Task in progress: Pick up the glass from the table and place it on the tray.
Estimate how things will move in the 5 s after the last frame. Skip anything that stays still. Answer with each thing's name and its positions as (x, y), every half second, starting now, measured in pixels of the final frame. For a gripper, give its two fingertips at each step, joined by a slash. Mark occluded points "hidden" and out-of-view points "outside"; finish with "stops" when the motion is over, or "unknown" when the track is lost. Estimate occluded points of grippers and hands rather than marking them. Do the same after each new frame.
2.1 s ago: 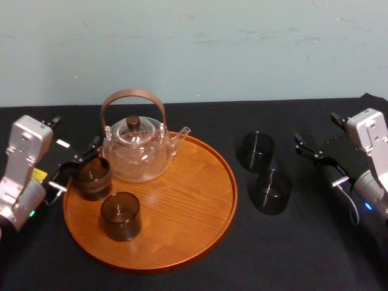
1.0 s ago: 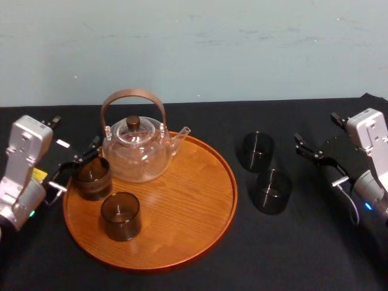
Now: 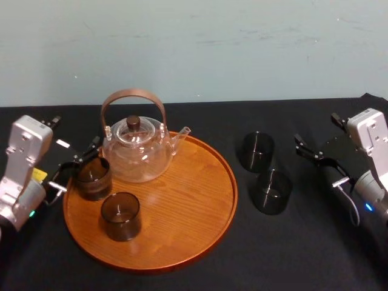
robot's right gripper: (299, 134)/(333, 116) (288, 146)/(323, 126) (271, 171)/(305, 148) (278, 182)/(310, 161) (275, 194)/(306, 175) (270, 200)/(300, 180) (267, 197)/(296, 179) (261, 194)/(290, 176) (255, 194)/(282, 176) stops

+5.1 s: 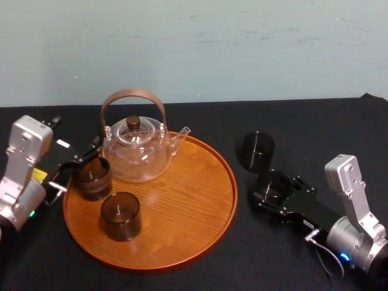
smoky glass cup: (272, 192) (272, 192) (272, 192) (272, 192) (272, 192) (272, 192) (272, 192) (274, 189) (260, 183) (222, 196) (201, 205)
robot's right gripper: (256, 193)/(281, 176) (256, 193)/(281, 176) (256, 193)/(281, 176) (256, 193)/(281, 176) (256, 193)/(281, 176) (256, 193)/(281, 176) (256, 193)/(281, 176) (258, 189)/(283, 173) (244, 185)/(269, 165) (203, 202)/(227, 179) (178, 212)/(200, 188)

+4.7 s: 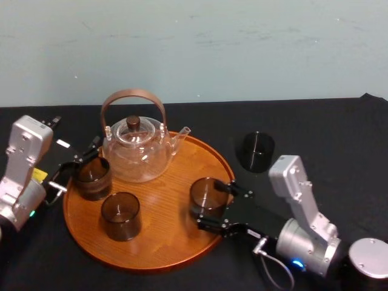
smoky glass cup: (209, 201) (196, 208) (182, 215) (181, 216) stops
robot's right gripper: (191, 207)/(214, 183) (172, 216)/(194, 192) (166, 221)/(187, 196) (165, 222)/(186, 197) (165, 223)/(188, 195) (169, 207)/(194, 177) (205, 187)/(232, 160) (291, 160)/(322, 145) (280, 154)/(310, 140) (262, 156)/(290, 142) (250, 153)/(277, 137)

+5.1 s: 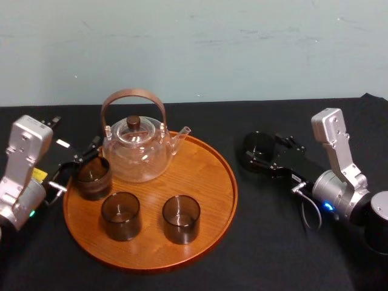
smoky glass cup: (257, 152) (256, 152) (256, 152) (256, 150) (256, 150) (247, 150) (238, 149) (229, 149) (216, 158) (207, 164) (205, 166)
robot's right gripper: (248, 152)/(275, 137) (245, 151)/(272, 137) (245, 152)/(272, 137) (246, 151)/(270, 138) (246, 151)/(270, 138) (246, 150)/(270, 138) (238, 144)/(262, 129) (217, 152)/(241, 134) (200, 162)/(222, 143) (195, 168)/(216, 150) (194, 169)/(218, 149)

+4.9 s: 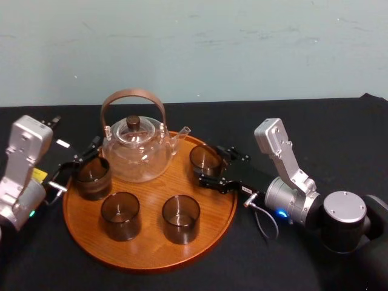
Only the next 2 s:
robot's right gripper: (195, 168)/(217, 149) (195, 167)/(219, 147) (205, 149)/(231, 126) (256, 139)/(285, 122) (289, 140)/(320, 125)

